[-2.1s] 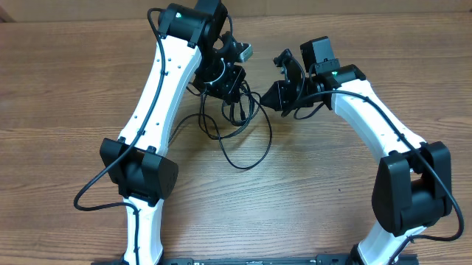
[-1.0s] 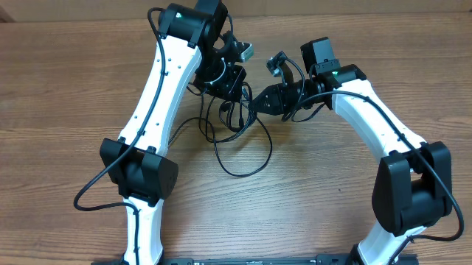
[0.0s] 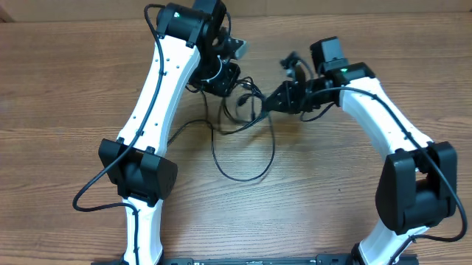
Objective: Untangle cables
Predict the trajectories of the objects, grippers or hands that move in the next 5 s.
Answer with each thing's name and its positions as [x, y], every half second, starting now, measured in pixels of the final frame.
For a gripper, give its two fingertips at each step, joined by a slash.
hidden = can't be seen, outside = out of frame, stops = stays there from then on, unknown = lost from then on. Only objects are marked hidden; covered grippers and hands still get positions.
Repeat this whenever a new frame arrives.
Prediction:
thin black cable: [226, 135] [199, 130] [188, 130] [196, 129] [197, 127] [200, 125] [206, 124] [226, 128] [244, 117] [240, 116] [238, 116]
black USB cable: [235, 109] [206, 100] [218, 105] [225, 104] [226, 100] [227, 100] [227, 100] [213, 96] [207, 95] [204, 94] [204, 92]
black knotted cable: [235, 102] [204, 97] [220, 99] [232, 99] [233, 97] [233, 96] [230, 97] [209, 99] [202, 95] [196, 94] [196, 91]
robot's left gripper: [226, 93]/[226, 93] [180, 84]/[180, 84] [229, 86]/[229, 86] [245, 85]/[245, 85] [250, 84]/[250, 84] [250, 84]/[250, 84] [237, 86]/[237, 86] [195, 78]/[195, 78] [179, 78]/[180, 78] [171, 79]/[171, 79] [172, 75]/[172, 75]
robot's right gripper: [269, 106]/[269, 106] [325, 111]/[325, 111] [282, 107]/[291, 108] [262, 105]/[277, 102] [262, 97]/[272, 94] [260, 79]/[273, 75] [281, 93]/[281, 93] [322, 104]/[322, 104] [356, 82]/[356, 82] [449, 61]/[450, 62] [313, 87]/[327, 83]

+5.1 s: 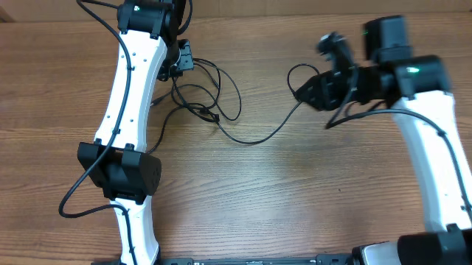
thin black cable: [237, 116] [232, 119] [223, 123] [219, 130] [220, 130] [220, 130] [220, 130] [220, 122] [300, 103] [389, 85] [407, 101]
black USB cable: [204, 92] [204, 97] [200, 101] [200, 99] [204, 97] [204, 96] [204, 96] [205, 96] [203, 98] stops
black knotted cable: [195, 91] [194, 99] [188, 109] [187, 100] [189, 94] [190, 93] [190, 93] [193, 93] [191, 96] stops
robot's left gripper: [172, 74]/[172, 74] [169, 87]/[169, 87] [156, 123]/[156, 123] [165, 89]/[165, 89] [175, 81]/[175, 81] [176, 80]/[176, 80] [177, 80]/[177, 80] [175, 85]/[175, 84] [165, 91]/[165, 91] stops
robot's right gripper: [297, 96]/[311, 89] [255, 125]/[268, 115] [259, 134]/[274, 124] [235, 156]/[249, 139] [219, 157]/[232, 138] [218, 170]/[229, 150] [225, 165]/[226, 163] [258, 129]/[258, 129] [374, 76]/[374, 76] [445, 70]/[445, 70] outside

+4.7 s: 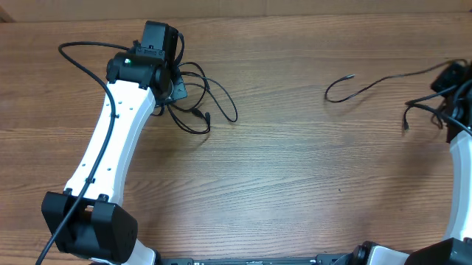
thin black cable: [407, 85] [407, 111] [404, 122] stops
black USB cable: [201, 99] [201, 99] [212, 100] [225, 102] [229, 104] [229, 104] [229, 104] [232, 105] [239, 110] [240, 113] [240, 116]
black knotted cable: [189, 99] [189, 99] [197, 96] [201, 92] [198, 90] [195, 90] [195, 90] [195, 88] [197, 89] [199, 89] [203, 91]
robot's left gripper: [164, 95]/[164, 95] [164, 95]/[164, 95] [178, 89]/[178, 89] [193, 89]/[218, 94] [147, 102]/[171, 94] [147, 102]/[171, 93] [147, 103]/[171, 94] [147, 103]/[170, 94] [147, 103]/[170, 94] [147, 103]/[172, 93] [185, 86]/[214, 77]
robot's right gripper: [467, 78]/[467, 78] outside [430, 74]/[450, 92] [331, 94]/[356, 98] [257, 120]/[279, 112] [222, 141]/[240, 127] [220, 130]/[235, 117] [229, 126]/[229, 126] [234, 98]/[234, 98] [299, 44]/[304, 43] [307, 61]/[320, 59]

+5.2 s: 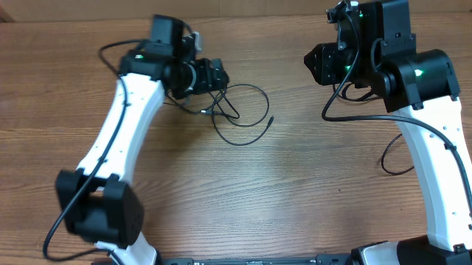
black USB cable: [240, 116] [240, 116] [237, 111] [217, 112] [220, 124] stops
black knotted cable: [205, 93] [205, 94] [203, 81] [194, 63] [201, 67] [172, 84] [165, 91] [167, 97] stops
robot's left gripper: [201, 88]/[229, 80] [229, 93]/[230, 92] [212, 56]/[212, 56] [188, 40]/[188, 40] [222, 42]/[222, 42] [131, 56]/[131, 56] [114, 77]/[114, 76] [126, 82]/[126, 82] [132, 83]/[132, 83] stops
robot's right gripper: [308, 61]/[321, 59] [307, 64]/[323, 62] [306, 66]/[326, 63] [291, 76]/[309, 75] [289, 79]/[307, 77] [280, 89]/[299, 87] [251, 111]/[272, 106] [252, 121]/[272, 118] [250, 125]/[269, 122] [249, 126]/[265, 123] [258, 130]/[266, 129]

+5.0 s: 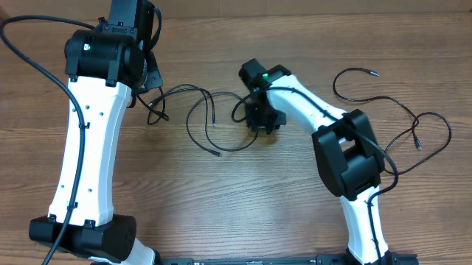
black USB cable: [221, 123] [236, 118] [269, 112] [295, 115] [304, 118] [304, 120] [304, 120] [304, 120] [304, 120] [307, 122] [312, 125]
black knotted cable: [168, 99] [169, 99] [181, 102] [186, 99] [185, 94] [187, 89] [187, 91] [187, 92] [189, 93] [190, 96] [175, 93]
robot's left gripper: [133, 84]/[133, 84] [133, 84]/[133, 84] [132, 84]/[133, 84] [116, 83]/[117, 83] [120, 64]/[120, 64] [136, 69]/[137, 69] [137, 75]/[137, 75] stops
robot's right gripper: [259, 129]/[267, 129] [284, 126]/[285, 126] [329, 127]/[330, 127] [368, 133]/[370, 133] [352, 129]/[358, 132] [293, 112]/[312, 116] [265, 93]/[284, 97] [270, 90]/[287, 98] [275, 100]/[288, 107] [295, 115]/[295, 115] [424, 76]/[424, 76]

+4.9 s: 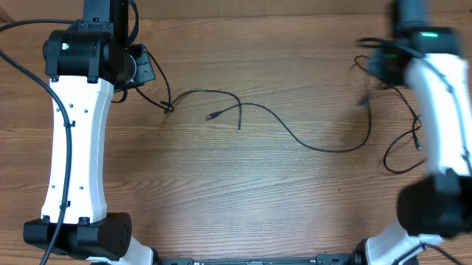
black USB cable: [310, 125] [321, 127] [331, 129] [341, 130] [351, 129] [351, 129] [351, 129] [353, 128] stops
robot's right gripper: [386, 74]/[386, 74] [469, 91]/outside [392, 69]/[418, 82] [294, 101]/[317, 91] [289, 140]/[305, 130] [294, 146]/[306, 138] [303, 146]/[303, 146] [328, 132]/[328, 132] [370, 83]/[380, 86] [283, 100]/[301, 91] [242, 127]/[257, 110]

